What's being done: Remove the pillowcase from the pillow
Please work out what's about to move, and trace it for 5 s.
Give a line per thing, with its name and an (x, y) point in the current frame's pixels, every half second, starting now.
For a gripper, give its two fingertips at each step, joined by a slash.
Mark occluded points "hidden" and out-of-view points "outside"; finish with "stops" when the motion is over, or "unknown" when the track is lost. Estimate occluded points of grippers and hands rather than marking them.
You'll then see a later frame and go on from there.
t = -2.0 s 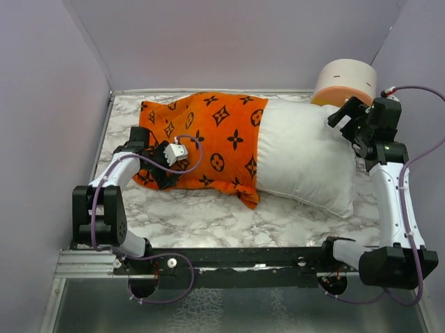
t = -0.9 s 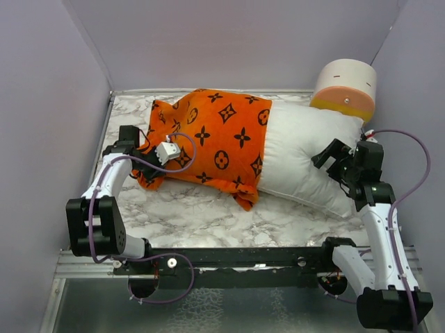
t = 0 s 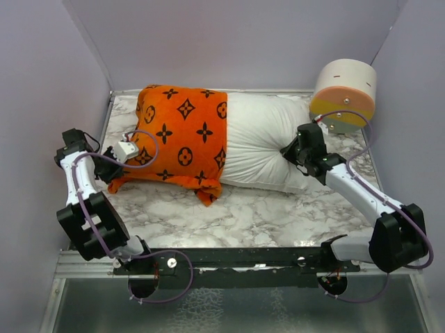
orange patterned pillowcase: (178, 140) (172, 139) (135, 135) (117, 142) (121, 145) (135, 147) (166, 148) (183, 149) (190, 150) (194, 153) (183, 163)
white pillow: (227, 139) (229, 139) (207, 144) (178, 150) (182, 147) (200, 145) (241, 151) (261, 152) (266, 151) (270, 152) (263, 161)
robot's left gripper: (120, 174)/(121, 175) (95, 175)/(96, 176) (61, 146)/(62, 147) (92, 145)/(93, 146) (101, 149)/(102, 150) (104, 149)/(104, 150) (104, 163)/(105, 164) (80, 163)/(93, 183) (148, 119)/(156, 142) (178, 115)/(180, 134) (174, 135)/(174, 136)
robot's right gripper: (285, 152)/(286, 152) (292, 150)/(293, 151) (355, 158)/(355, 159) (299, 137)/(313, 152) (232, 156)/(247, 166) (278, 134)/(279, 135) (344, 156)/(344, 157) (348, 151)/(348, 153) (350, 139)/(351, 140) (342, 147)/(343, 148) (340, 152)/(341, 153)

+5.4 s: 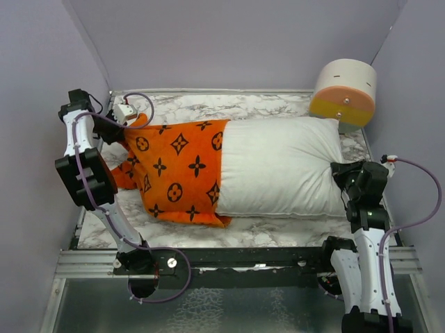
orange patterned pillowcase: (174, 171) (161, 169) (136, 146) (139, 134) (175, 132) (171, 150) (167, 169) (165, 176) (162, 170) (160, 168) (159, 168)
white pillow: (257, 169) (259, 173) (276, 161) (275, 150) (255, 142) (253, 144) (252, 146) (252, 146) (248, 143) (243, 139) (238, 137)
robot's left gripper: (123, 138)/(124, 139) (104, 128)/(105, 129) (66, 91)/(67, 91) (108, 78)/(109, 78) (161, 88)/(163, 91) (144, 116)/(166, 133) (143, 155)/(165, 160) (141, 154)/(164, 156) (140, 150)/(164, 151) stops
robot's right gripper: (336, 164)/(337, 165) (343, 179)/(344, 180) (357, 178)/(357, 180) (355, 165)/(356, 167) (315, 142)/(329, 157) (329, 136)/(351, 149) (327, 159)/(349, 173) (330, 160)/(351, 174) (314, 154)/(338, 161) (297, 148)/(321, 147) (297, 148)/(321, 148)

